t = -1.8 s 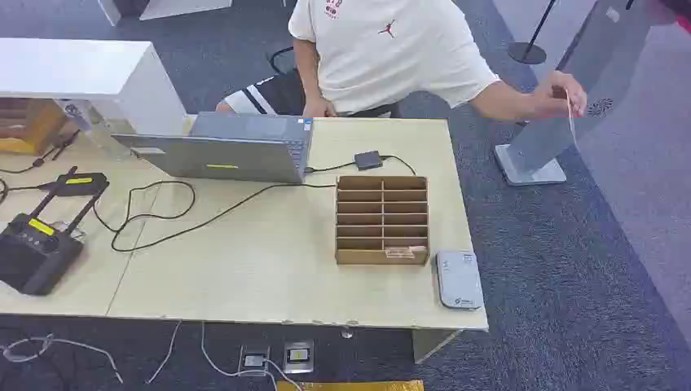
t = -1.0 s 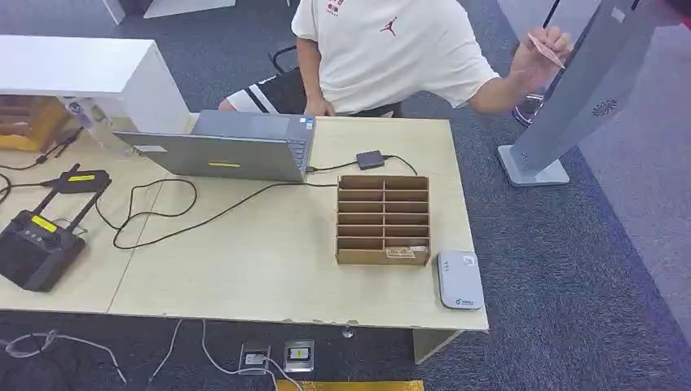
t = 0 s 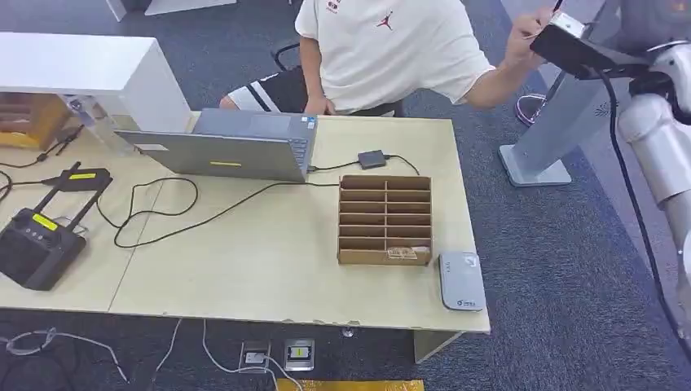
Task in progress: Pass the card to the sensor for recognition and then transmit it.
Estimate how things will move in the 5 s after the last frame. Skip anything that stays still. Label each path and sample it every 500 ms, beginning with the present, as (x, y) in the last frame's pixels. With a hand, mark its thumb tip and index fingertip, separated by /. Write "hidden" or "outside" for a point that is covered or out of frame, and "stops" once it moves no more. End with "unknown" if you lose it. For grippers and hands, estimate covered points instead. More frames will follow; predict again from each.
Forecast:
printed beige card: hidden (564, 12) (574, 14) (567, 62) (558, 127) (544, 169) (522, 199) (507, 222) (497, 235) (488, 245) (480, 253)
robot hand: (584, 32)/(596, 0) (580, 21)/(583, 3) (581, 17)/(585, 5) (568, 61)/(575, 49) (558, 128)/(565, 115) (544, 171)/(550, 159) (522, 201)/(528, 189) (506, 225)/(511, 213) (497, 238)/(501, 227) (489, 248)/(493, 237) (481, 256)/(485, 245)
human hand on the left: (334, 110)/(323, 119) (334, 110)/(323, 119) (333, 110)/(322, 119) (333, 110)/(322, 119) (333, 108)/(322, 117) (344, 109)/(342, 123) (366, 113)/(369, 129) (376, 109)/(373, 122) (367, 98)/(363, 111) (365, 93)/(362, 104) (364, 89)/(361, 99)
human hand on the right: (538, 37)/(548, 16) (542, 27)/(555, 9) (494, 59)/(503, 34) (421, 122)/(418, 113) (420, 157)/(406, 158) (437, 177)/(432, 189) (433, 212)/(444, 236) (428, 233)/(445, 256) (428, 216)/(444, 237) (428, 212)/(439, 223) (425, 201)/(431, 209)

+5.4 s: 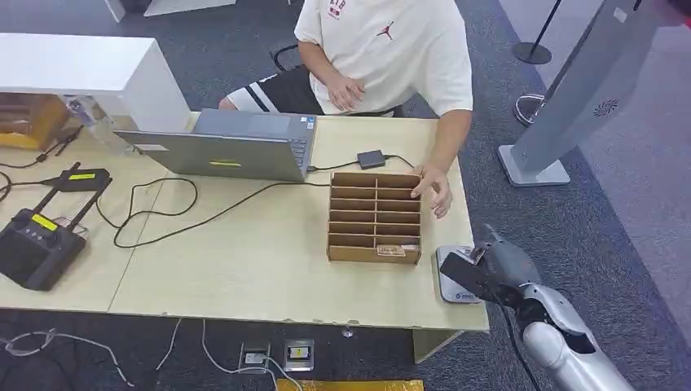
printed beige card: (475, 254) (483, 240) (481, 143) (479, 45) (438, 70) (387, 125) (380, 140) (384, 144) stops
robot hand: (475, 258)/(479, 246) (482, 243)/(487, 230) (480, 144)/(486, 130) (478, 46)/(485, 31) (467, 33)/(487, 9) (454, 42)/(491, 6) (454, 110)/(489, 58) (458, 191)/(486, 124) (465, 245)/(483, 167) (455, 257)/(466, 187) (442, 262)/(451, 195)
human hand on the left: (364, 89)/(362, 99) (364, 90)/(361, 100) (361, 86)/(358, 97) (359, 82)/(355, 93) (359, 83)/(355, 95) (359, 86)/(355, 99) (345, 95)/(338, 106) (327, 106)/(316, 115) stops
human hand on the right: (416, 173)/(412, 195) (423, 177)/(418, 199) (433, 129)/(436, 134) (443, 80)/(454, 69) (419, 90)/(426, 85) (388, 115)/(387, 120) (386, 132)/(388, 142) (393, 148)/(399, 160) (394, 154)/(402, 165) stops

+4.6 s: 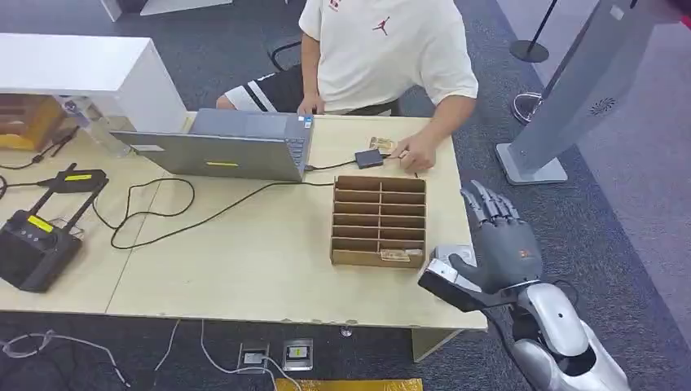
robot hand: (452, 258)/(462, 190) (439, 263)/(448, 197) (428, 264)/(437, 199) (422, 261)/(431, 198) (415, 267)/(420, 203) (411, 270)/(413, 205) (410, 269)/(413, 201) (411, 268)/(416, 198) (420, 264)/(424, 190) (426, 262)/(431, 186) (426, 269)/(431, 194)

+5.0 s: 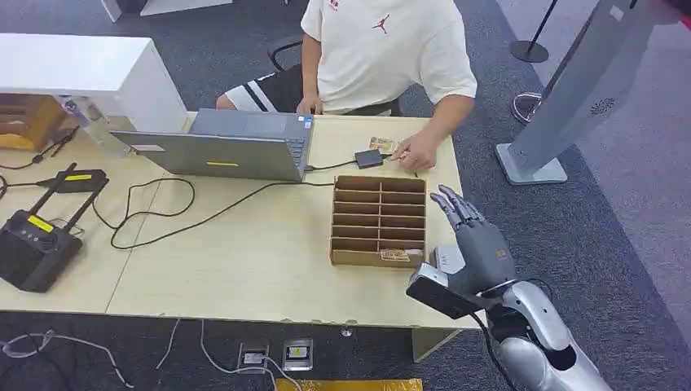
robot hand: (426, 269)/(431, 194) (422, 270)/(430, 200) (420, 271)/(430, 205) (420, 274)/(428, 211) (416, 277)/(424, 214) (411, 277)/(417, 213) (407, 276)/(413, 213) (403, 276)/(408, 213) (399, 278)/(404, 215) stops
human hand on the right: (392, 157)/(403, 165) (392, 157)/(403, 165) (392, 157)/(403, 165) (392, 157)/(403, 165) (392, 157)/(403, 165) (392, 157)/(403, 165) (392, 157)/(403, 165) (392, 157)/(403, 165) (394, 159)/(404, 169) (399, 165)/(406, 178) (405, 170)/(408, 187)

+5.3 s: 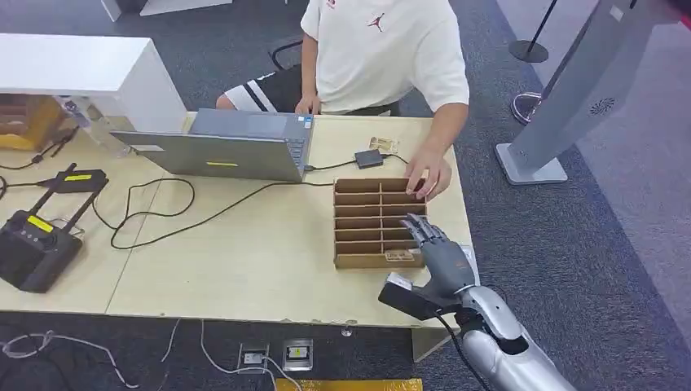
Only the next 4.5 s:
printed beige card: (399, 257) (402, 258) (404, 258) (404, 258) (406, 256) (406, 255) (423, 219) (485, 70) (457, 62) (434, 105)
robot hand: (396, 280)/(402, 220) (398, 280)/(404, 219) (399, 280)/(405, 221) (399, 280)/(405, 221) (409, 264)/(407, 244) (412, 259)/(408, 249) (432, 221)/(426, 212) (498, 70)/(492, 60) (466, 59)/(458, 52) (442, 103)/(434, 95)
human hand on the right: (408, 174)/(409, 192) (412, 176)/(412, 194) (416, 176)/(413, 194) (412, 165)/(425, 175) (388, 132)/(399, 141) (387, 129)/(394, 139) (401, 137)/(404, 140) (438, 133)/(438, 109) (443, 77)/(454, 54) (437, 111)/(443, 93)

